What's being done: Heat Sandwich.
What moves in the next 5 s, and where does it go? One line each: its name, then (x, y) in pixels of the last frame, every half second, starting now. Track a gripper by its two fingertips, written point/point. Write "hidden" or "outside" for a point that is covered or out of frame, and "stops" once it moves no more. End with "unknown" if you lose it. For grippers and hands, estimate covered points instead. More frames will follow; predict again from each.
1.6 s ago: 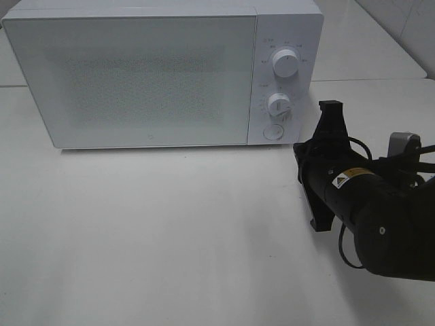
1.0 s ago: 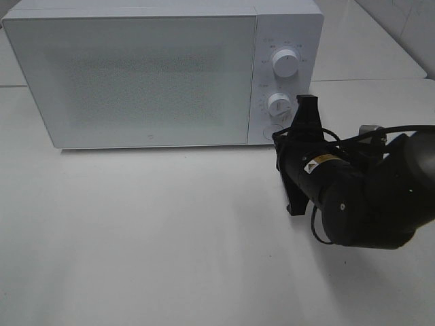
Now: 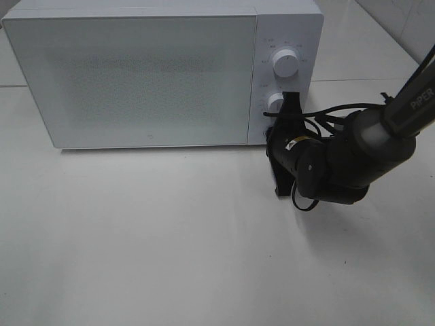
white microwave door: (137, 81) (137, 81) (131, 96) (108, 126) (80, 143) stops
right gripper: (273, 130)/(273, 136) (273, 130)/(273, 135) (273, 129)/(273, 134) (272, 129)/(272, 134) (272, 128)/(272, 133) (271, 130)/(271, 136) (271, 132)/(272, 137) (273, 129)/(276, 133) (283, 137)/(287, 143) (304, 170)/(308, 178) (325, 202)/(330, 214)

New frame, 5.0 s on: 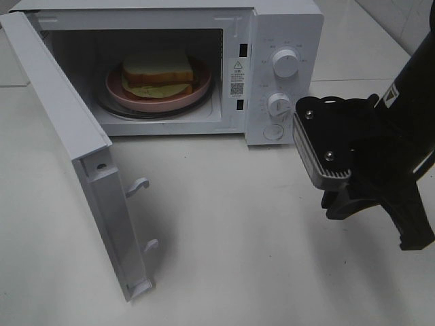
pink plate with sandwich: (158, 83) (158, 83) (158, 83) (158, 83) (158, 83) (158, 83) (159, 82) (160, 79) (162, 81) (164, 85) (163, 96)
right gripper: (325, 202)/(330, 214) (309, 193)/(312, 201) (294, 183)/(295, 188) (239, 153)/(240, 158) (214, 136)/(215, 148) (189, 119)/(190, 138) (176, 111)/(177, 130) (172, 109)/(173, 122) (171, 110)/(172, 120) (172, 113)/(174, 123) (181, 120)/(181, 129)

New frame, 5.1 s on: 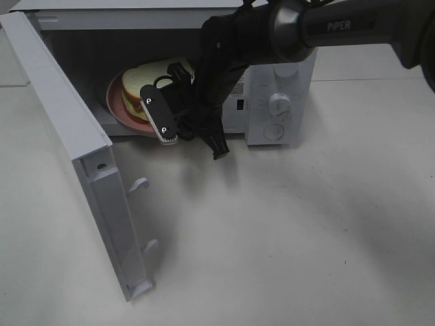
pink plate with sandwich: (163, 98) (159, 97) (159, 95) (179, 101) (204, 109) (229, 119) (255, 126) (292, 136) (341, 146) (397, 137) (434, 134)
right gripper: (184, 122)/(182, 131) (191, 119)/(190, 129) (197, 119)/(196, 129) (219, 128)/(217, 138) (243, 142)/(243, 152) (265, 166)/(267, 177) (289, 182)/(294, 194) (326, 200)/(332, 213) (368, 216)/(375, 230) (400, 206)/(404, 221) outside

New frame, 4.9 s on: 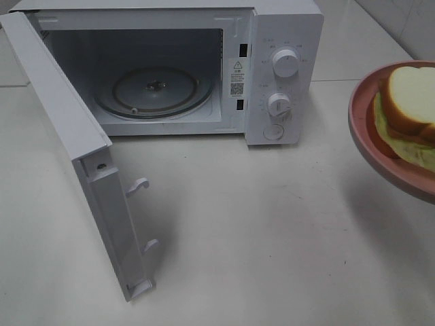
pink plate with sandwich: (434, 134) hidden hidden (434, 132) (434, 146) (434, 163) (434, 172) (434, 185) (434, 199) (425, 198) (419, 200)
right gripper: outside outside outside (434, 163)/(434, 173) (434, 168)/(434, 179) (421, 176)/(419, 187) (405, 183)/(402, 194) (401, 195)/(397, 206) (399, 208)/(395, 218) (389, 209)/(383, 219) (383, 216)/(377, 226)

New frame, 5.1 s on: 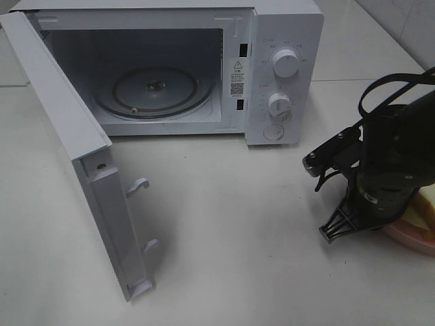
right gripper: (382, 217)/(377, 228) (381, 216)/(375, 226) (385, 213)/(371, 229) (401, 207)/(358, 236) (407, 204)/(368, 229) outside outside outside outside outside outside

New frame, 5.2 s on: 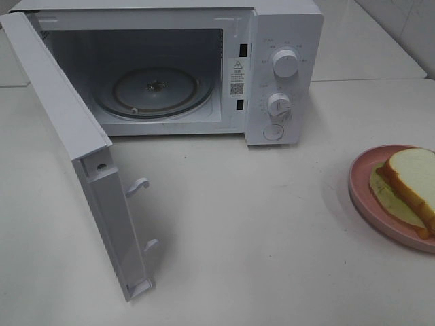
white microwave door: (80, 143) (80, 143) (80, 143) (80, 143) (80, 143) (80, 143) (80, 143) (92, 137) (119, 115) (137, 90) (137, 85)
left gripper: outside outside outside outside outside outside outside outside (84, 106)/(91, 108) (125, 87)/(132, 88) (155, 74)/(162, 76)

